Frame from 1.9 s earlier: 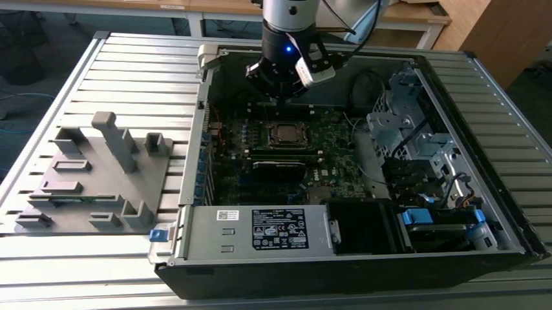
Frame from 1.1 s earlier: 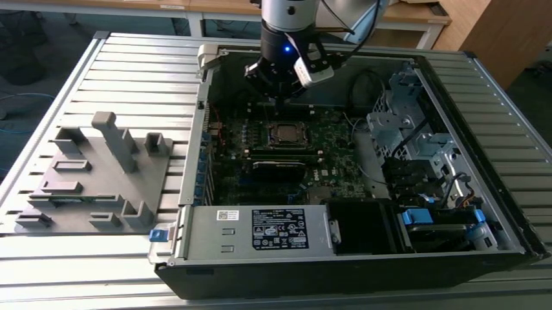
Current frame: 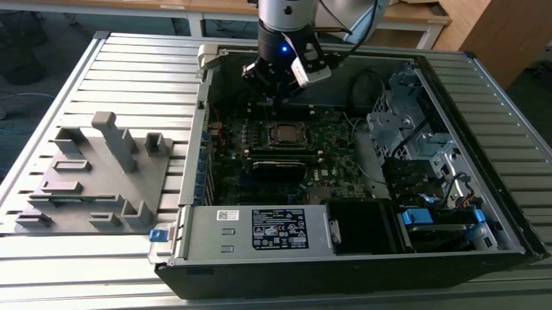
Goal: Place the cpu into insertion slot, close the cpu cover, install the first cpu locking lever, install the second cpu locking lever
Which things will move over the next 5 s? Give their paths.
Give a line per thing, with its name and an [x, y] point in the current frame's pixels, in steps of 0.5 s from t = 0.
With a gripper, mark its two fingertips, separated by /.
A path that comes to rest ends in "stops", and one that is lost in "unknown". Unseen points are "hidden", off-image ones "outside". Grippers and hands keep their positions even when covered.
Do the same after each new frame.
gripper: [278, 112]/[278, 112] [276, 112]/[276, 112] [271, 112]/[271, 112] [267, 112]/[267, 112] [264, 112]/[264, 112] [262, 113]/[262, 113] [260, 111]/[260, 111] [259, 109]/[259, 109] [258, 105]/[258, 105] [258, 101]/[258, 101] [258, 100]/[258, 100]

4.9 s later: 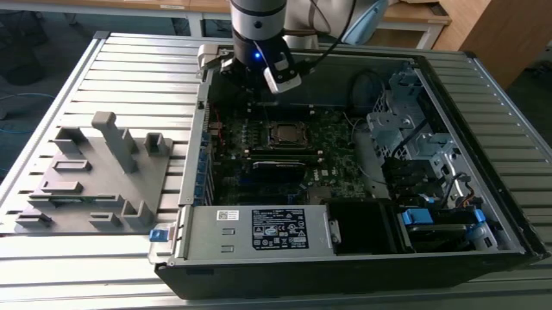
metal CPU locking lever: [266, 113] [266, 113] [266, 113] [266, 113] [268, 112] [270, 112] [271, 111] [274, 112] [276, 113] [279, 113] [281, 114]
gripper: [258, 100]/[258, 100] [258, 101]/[258, 101] [258, 101]/[258, 101] [258, 100]/[258, 100] [258, 100]/[258, 100] [261, 101]/[261, 101] [268, 101]/[268, 101] [274, 101]/[274, 101] stops

